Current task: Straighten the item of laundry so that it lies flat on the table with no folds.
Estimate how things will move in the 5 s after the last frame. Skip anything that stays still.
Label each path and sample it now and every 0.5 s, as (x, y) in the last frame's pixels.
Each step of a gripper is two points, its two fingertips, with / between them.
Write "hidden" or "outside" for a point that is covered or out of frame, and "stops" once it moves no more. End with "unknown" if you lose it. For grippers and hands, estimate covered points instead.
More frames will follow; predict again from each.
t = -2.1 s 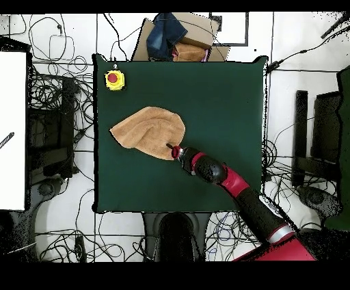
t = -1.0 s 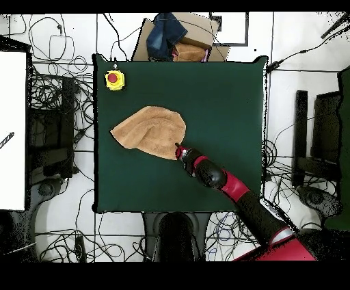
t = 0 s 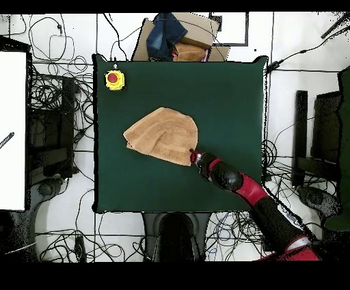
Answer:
tan towel: (164, 136) (167, 137) (171, 140) (174, 143) (176, 145) (177, 147) (177, 147) (180, 153) (186, 161) (194, 167) (194, 166)
gripper: (193, 150)/(193, 150) (195, 150)/(195, 150) (200, 155)/(200, 155) (200, 162)/(200, 162) (201, 166)/(201, 166) (201, 166)/(201, 166) (201, 167)/(201, 167) (205, 172)/(205, 172) (212, 182)/(212, 182) (220, 185)/(220, 185) (219, 181)/(219, 181)

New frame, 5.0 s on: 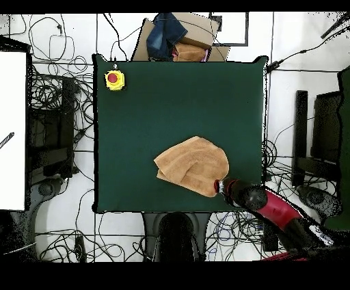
tan towel: (194, 166) (194, 168) (194, 170) (193, 171) (193, 173) (196, 178) (200, 180) (205, 181) stops
gripper: (219, 181)/(219, 181) (218, 186)/(218, 186) (218, 188)/(218, 188) (215, 190)/(215, 190) (217, 191)/(217, 191) (218, 196)/(218, 196) (215, 199)/(215, 199) (216, 199)/(216, 199) (224, 196)/(224, 196) (227, 192)/(227, 192) (225, 194)/(225, 194)

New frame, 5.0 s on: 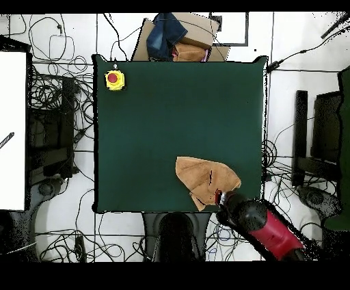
tan towel: (207, 181) (209, 182) (211, 184) (214, 178) (207, 153) (204, 127) (207, 106) (212, 109) (209, 111) (207, 120) (207, 127)
gripper: (225, 194)/(225, 194) (227, 199)/(227, 199) (233, 201)/(233, 201) (238, 182)/(238, 182) (229, 158)/(229, 158) (211, 138)/(211, 138) (237, 111)/(237, 111) (237, 121)/(237, 121) (213, 129)/(213, 129) (206, 143)/(206, 143) (210, 155)/(210, 155)

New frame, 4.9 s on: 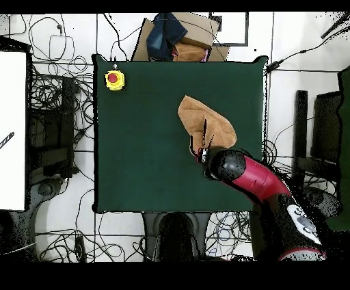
tan towel: (207, 126) (208, 131) (214, 140) (220, 150) (220, 155) (218, 163) (218, 169) (218, 171) (218, 171) (218, 172) (217, 175)
gripper: (210, 154)/(210, 154) (213, 164)/(213, 164) (228, 173)/(228, 173) (237, 184)/(237, 184) (231, 190)/(231, 190) (226, 198)/(226, 198) (234, 202)/(234, 202) (231, 207)/(231, 207) (224, 206)/(224, 206) (213, 213)/(213, 213) (212, 214)/(212, 214)

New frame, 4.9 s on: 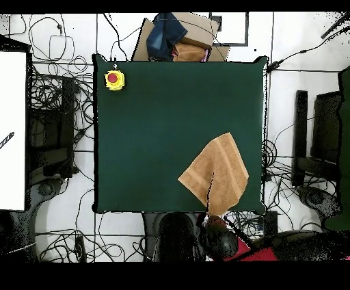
gripper: (210, 215)/(210, 215) (216, 213)/(216, 213) (218, 211)/(221, 212) (215, 210)/(224, 213) (217, 203)/(227, 207) (228, 192)/(238, 196) (252, 171)/(261, 175) (247, 157)/(256, 161) (220, 149)/(227, 152) (204, 141)/(210, 143) (202, 136)/(209, 138)

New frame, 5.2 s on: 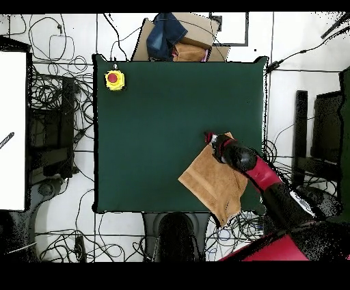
gripper: (208, 131)/(216, 133) (224, 128)/(232, 130) (227, 135)/(234, 137) (228, 136)/(235, 137) (228, 137)/(234, 137) (226, 138)/(233, 137) (225, 137)/(231, 136) (221, 136)/(227, 135) (221, 136)/(226, 135) stops

